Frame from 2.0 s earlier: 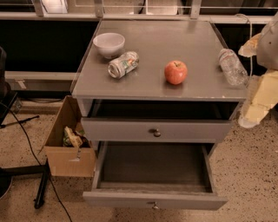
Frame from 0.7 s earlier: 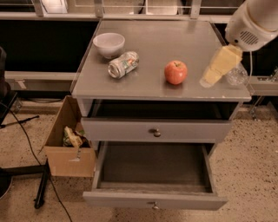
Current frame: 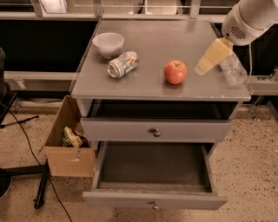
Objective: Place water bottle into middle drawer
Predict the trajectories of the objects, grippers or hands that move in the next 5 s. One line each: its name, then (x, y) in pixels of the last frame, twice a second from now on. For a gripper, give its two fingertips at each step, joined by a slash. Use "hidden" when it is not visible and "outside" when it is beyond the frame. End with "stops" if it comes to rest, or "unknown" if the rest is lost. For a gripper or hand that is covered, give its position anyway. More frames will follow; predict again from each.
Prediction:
robot gripper with yellow fingers: (199, 72)/(237, 29) (198, 71)/(242, 31) (204, 68)/(252, 35) (209, 64)/(262, 39) (213, 61)/(268, 42) (212, 64)/(264, 49) (214, 67)/(256, 55) (222, 68)/(244, 61) (222, 70)/(242, 64) stops

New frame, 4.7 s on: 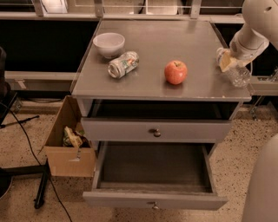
clear plastic water bottle: (234, 68) (234, 68) (239, 63) (255, 64) (260, 67) (260, 71) (262, 80) (266, 92) (266, 105) (264, 113) (255, 124)
robot gripper with yellow fingers: (223, 71)/(242, 64) (223, 71)/(242, 64) (228, 68)/(246, 61) (247, 70)/(261, 57) (256, 74)/(268, 58) (259, 79)/(271, 63) (265, 89)/(275, 72) (274, 105)/(276, 86) (276, 121)/(276, 98) (275, 130)/(276, 105) (266, 140)/(266, 113)

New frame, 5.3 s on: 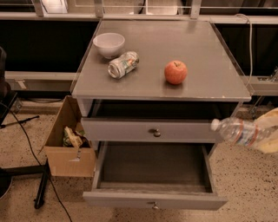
clear plastic water bottle: (246, 133) (230, 149) (215, 158) (204, 162) (201, 160) (194, 159) (179, 160) (175, 162) (167, 164) (162, 166) (161, 166)
robot gripper with yellow fingers: (259, 148)/(255, 122) (242, 164)/(237, 137) (225, 172)/(220, 147) (212, 175)/(208, 150) (208, 173)/(205, 149) (201, 171)/(198, 149) (186, 170)/(183, 150) (182, 171)/(179, 152) (173, 173)/(171, 155) (168, 174)/(165, 157) (166, 174)/(164, 158)

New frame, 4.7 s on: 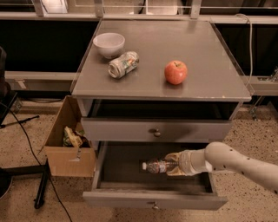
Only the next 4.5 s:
clear plastic water bottle: (162, 166) (160, 167) (157, 167) (155, 167) (154, 168) stops
robot gripper with yellow fingers: (168, 174)/(165, 157) (165, 174)/(163, 158) (162, 174)/(161, 159) (160, 174)/(158, 159) (159, 175)/(157, 160) (159, 175)/(157, 160) (159, 175)/(157, 160) (159, 175)/(157, 160) (163, 182)/(158, 155) (167, 188)/(159, 150)

